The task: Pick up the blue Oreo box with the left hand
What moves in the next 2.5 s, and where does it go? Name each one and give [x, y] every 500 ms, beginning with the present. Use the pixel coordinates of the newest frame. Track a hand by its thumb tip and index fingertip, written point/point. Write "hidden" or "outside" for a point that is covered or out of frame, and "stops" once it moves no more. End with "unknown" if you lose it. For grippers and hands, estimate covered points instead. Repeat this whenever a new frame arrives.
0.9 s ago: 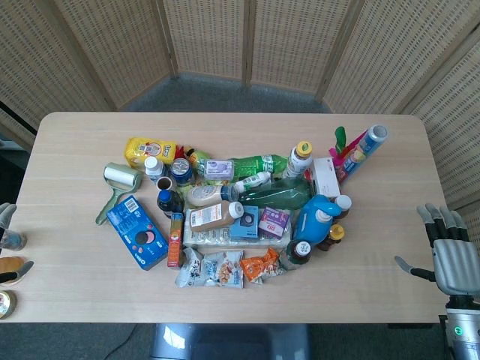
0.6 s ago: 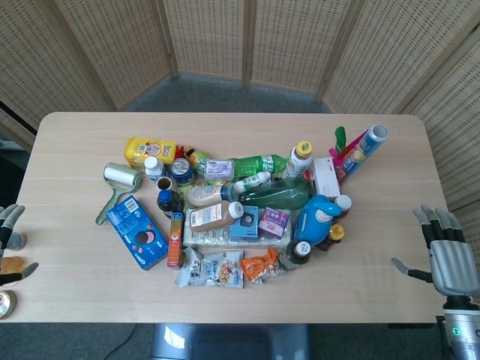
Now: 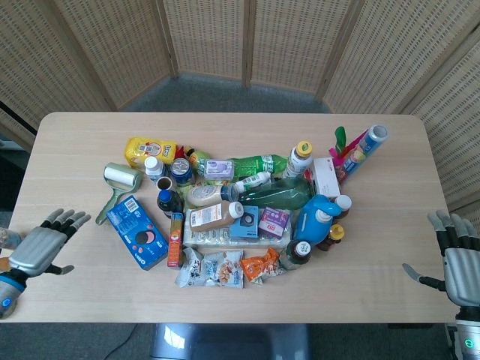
blue Oreo box: [138, 232] [138, 232] [138, 232] [142, 231] [140, 232] [119, 217]
left robot hand: [73, 267]/[90, 217] [103, 259]/[131, 218] [125, 249]/[153, 211] [133, 250]/[164, 213] [129, 250]/[152, 216] [106, 240]/[129, 198]
right robot hand: [403, 265]/[430, 214] [415, 268]/[444, 218] [428, 271]/[463, 221] [441, 274]/[477, 224] [437, 272]/[475, 222] [425, 269]/[458, 220]

